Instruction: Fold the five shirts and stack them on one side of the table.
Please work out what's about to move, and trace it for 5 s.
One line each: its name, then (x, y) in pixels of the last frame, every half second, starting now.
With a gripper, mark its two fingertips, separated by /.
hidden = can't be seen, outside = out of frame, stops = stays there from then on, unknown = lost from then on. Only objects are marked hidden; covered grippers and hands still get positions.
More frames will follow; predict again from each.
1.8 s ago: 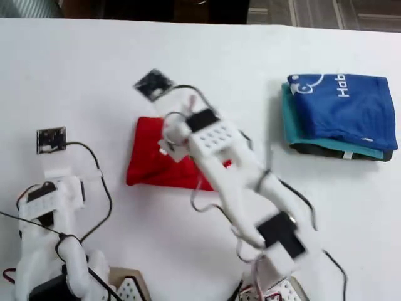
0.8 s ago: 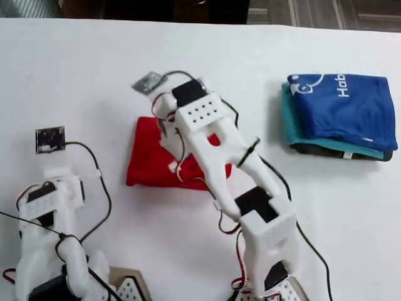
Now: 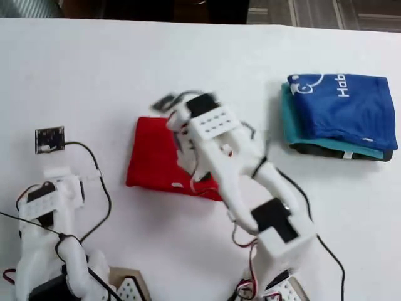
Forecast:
folded red shirt: (180, 157) (180, 157) (180, 157) (182, 151) (184, 145) (183, 147) stops
right gripper: (199, 173)/(206, 168) (218, 128)/(227, 125) (218, 132)/(226, 129) (218, 122)/(226, 119) (219, 111)/(226, 108) (217, 117)/(225, 114) (219, 138)/(227, 135) (219, 153)/(227, 150) (218, 158)/(226, 155) (217, 163)/(225, 160) (208, 135)/(223, 130)

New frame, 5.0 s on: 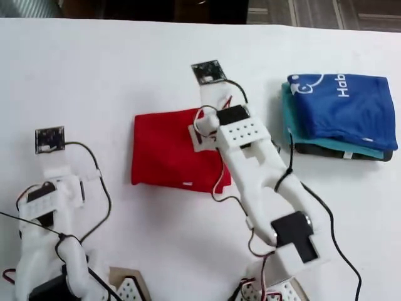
folded red shirt: (182, 149) (183, 149) (183, 149) (216, 130) (273, 99) (312, 91) (347, 90) (347, 93) (348, 97) (348, 100) (345, 103)
right gripper: (208, 135)/(223, 130) (208, 152)/(231, 146) (211, 154)/(223, 150) (238, 135)/(246, 132) (282, 102)/(291, 99) (332, 93)/(340, 91) (383, 90)/(390, 89) (384, 93)/(392, 92) (386, 95)/(394, 95) (380, 99)/(390, 99) (348, 109)/(357, 109)

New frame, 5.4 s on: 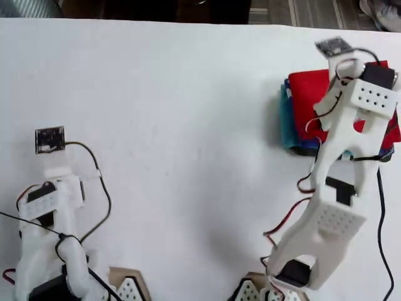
right gripper: (321, 118)/(331, 117) (302, 122)/(310, 120) (322, 102)/(331, 100) (348, 93)/(357, 93) (356, 89)/(364, 89) (351, 88)/(360, 87) (346, 87)/(356, 86) (321, 142)/(330, 140) (287, 192)/(295, 190) (268, 211)/(276, 210) (266, 214)/(274, 213)

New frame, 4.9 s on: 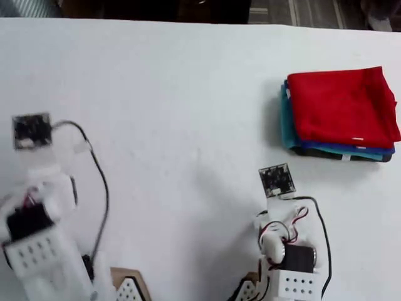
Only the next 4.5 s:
left gripper: (57, 181)/(65, 179) (77, 211)/(85, 211) (111, 203)/(118, 204) (113, 208)/(121, 209) stops

